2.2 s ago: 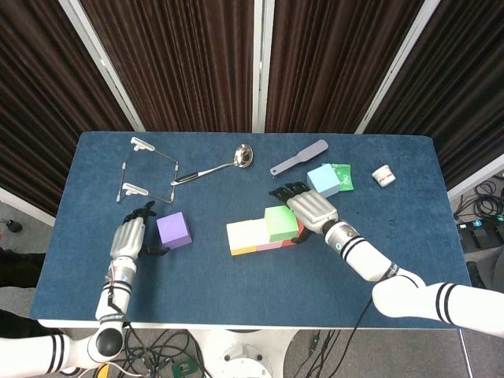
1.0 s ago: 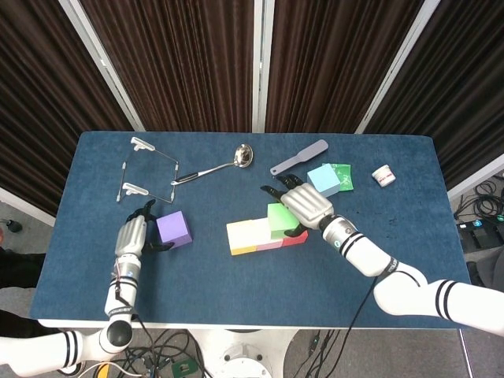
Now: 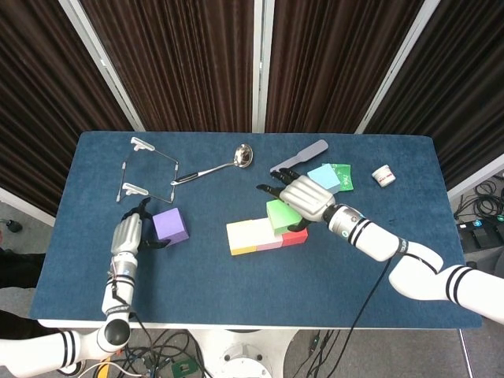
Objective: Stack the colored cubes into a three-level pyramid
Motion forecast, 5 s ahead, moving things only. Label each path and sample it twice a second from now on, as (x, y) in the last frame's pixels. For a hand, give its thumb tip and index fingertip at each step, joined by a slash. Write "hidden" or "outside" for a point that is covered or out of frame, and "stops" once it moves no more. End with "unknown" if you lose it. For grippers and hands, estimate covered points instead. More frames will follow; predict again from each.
purple cube: (170, 228) (169, 223) (168, 222) (166, 222) (165, 223) (165, 223) (165, 223) (166, 221) (179, 221) (210, 227) (223, 229)
left robot hand: (169, 240)/(150, 198) (168, 237)/(149, 195) (167, 236)/(147, 193) (166, 237)/(146, 193) (165, 237)/(144, 194) (165, 237)/(144, 195) (164, 237)/(144, 195) (165, 236)/(144, 192) (176, 237)/(157, 188) (206, 244)/(192, 192) (220, 245)/(204, 194)
right robot hand: (288, 228)/(257, 187) (287, 231)/(255, 191) (286, 233)/(255, 192) (285, 234)/(256, 192) (285, 235)/(257, 193) (284, 235)/(257, 193) (286, 235)/(257, 193) (290, 234)/(261, 189) (298, 213)/(276, 155) (324, 193)/(323, 130) (325, 192)/(324, 129)

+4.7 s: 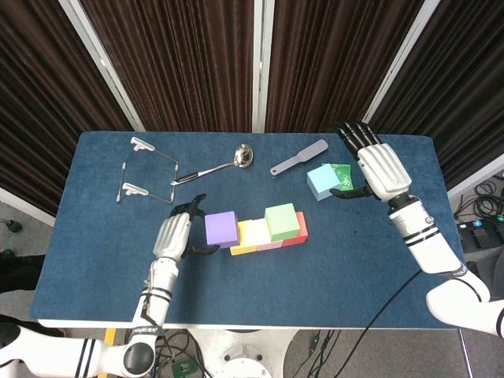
purple cube: (222, 230) (223, 228) (232, 229) (241, 229) stops
left robot hand: (218, 246)/(206, 195) (220, 243)/(203, 194) (230, 246)/(212, 196) (239, 246)/(222, 196) (240, 246)/(224, 196) (240, 247)/(223, 196) (214, 250)/(200, 195) (169, 248)/(154, 194) (140, 247)/(123, 196) (133, 249)/(114, 199) (133, 249)/(114, 199)
right robot hand: (330, 191)/(334, 128) (321, 194)/(318, 131) (325, 198)/(320, 135) (332, 198)/(328, 135) (333, 198)/(329, 137) (333, 199)/(329, 138) (318, 208)/(309, 147) (284, 229)/(265, 172) (257, 246)/(232, 196) (247, 247)/(221, 199) (244, 241)/(219, 197)

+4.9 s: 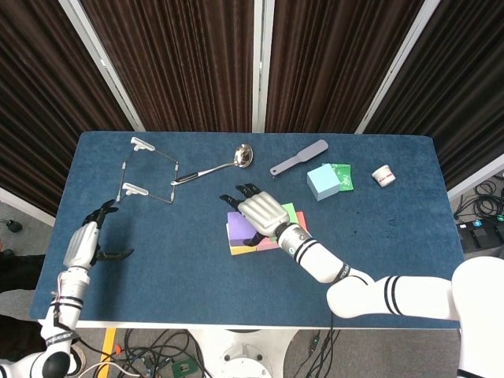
purple cube: (243, 228) (241, 226) (241, 225) (246, 227) (249, 227) (250, 227) (251, 228) stops
right robot hand: (244, 242)/(220, 197) (243, 240)/(217, 196) (244, 238)/(216, 195) (249, 239)/(220, 197) (252, 239)/(223, 198) (253, 238)/(224, 197) (255, 240)/(226, 199) (257, 240)/(227, 199) (257, 240)/(227, 200) (259, 240)/(229, 201) (260, 243)/(229, 203)

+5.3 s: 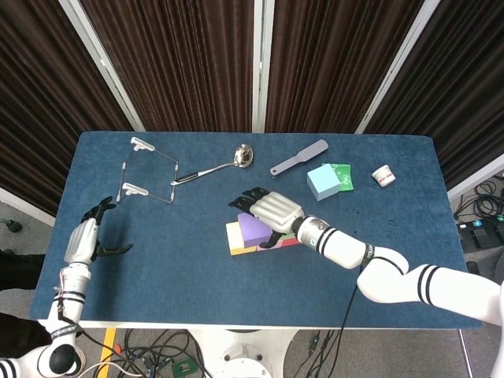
left robot hand: (132, 245)/(112, 197) (130, 246)/(109, 198) (129, 246)/(109, 198) (130, 246)/(109, 198) (130, 246)/(109, 199) (129, 247)/(109, 199) (129, 247)/(109, 199) (130, 247)/(109, 200) (130, 247)/(109, 200) (141, 238)/(121, 189) (175, 231)/(159, 181)
right robot hand: (260, 245)/(228, 204) (251, 243)/(221, 201) (249, 240)/(220, 198) (250, 240)/(221, 197) (250, 240)/(221, 197) (250, 240)/(221, 197) (250, 240)/(222, 198) (253, 240)/(224, 200) (253, 241)/(223, 201) (250, 238)/(221, 195) (265, 223)/(241, 174)

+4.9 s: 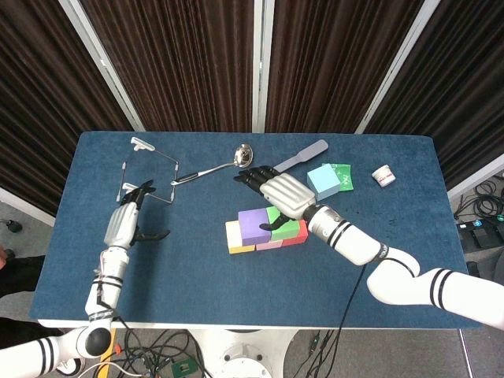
left robot hand: (169, 231)/(153, 180) (200, 233)/(186, 183) (215, 235)/(200, 183) (229, 237)/(215, 185) (237, 239)/(224, 187) (241, 239)/(230, 187) (240, 238)/(229, 186) (216, 230)/(201, 179) (168, 228)/(148, 178) (150, 232)/(126, 182) (143, 232)/(119, 183)
right robot hand: (260, 226)/(234, 178) (285, 209)/(269, 156) (295, 207)/(281, 152) (302, 208)/(289, 153) (306, 209)/(294, 155) (309, 209)/(296, 155) (311, 209)/(298, 154) (301, 216)/(287, 161) (286, 234)/(264, 181) (272, 251)/(240, 205) (257, 253)/(226, 209)

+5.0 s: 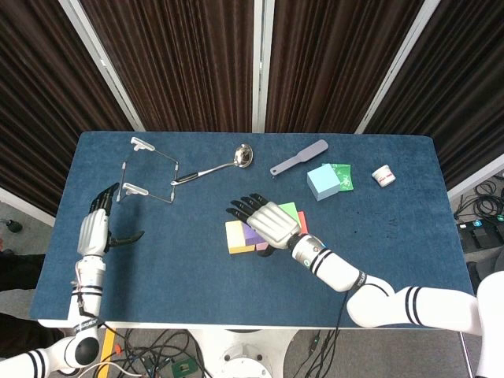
left robot hand: (143, 232)/(119, 183) (143, 233)/(117, 184) (140, 232)/(116, 184) (139, 233)/(113, 185) (139, 233)/(113, 185) (139, 233)/(114, 185) (137, 233)/(111, 184) (129, 231)/(103, 182) (128, 232)/(105, 184) (131, 233)/(107, 184) (133, 234)/(111, 186)
right robot hand: (257, 253)/(226, 209) (253, 248)/(224, 206) (252, 249)/(222, 208) (250, 246)/(220, 207) (249, 245)/(220, 206) (249, 245)/(220, 206) (250, 242)/(221, 194) (289, 205)/(266, 151) (320, 198)/(297, 155) (326, 197)/(306, 158) (327, 197)/(306, 159)

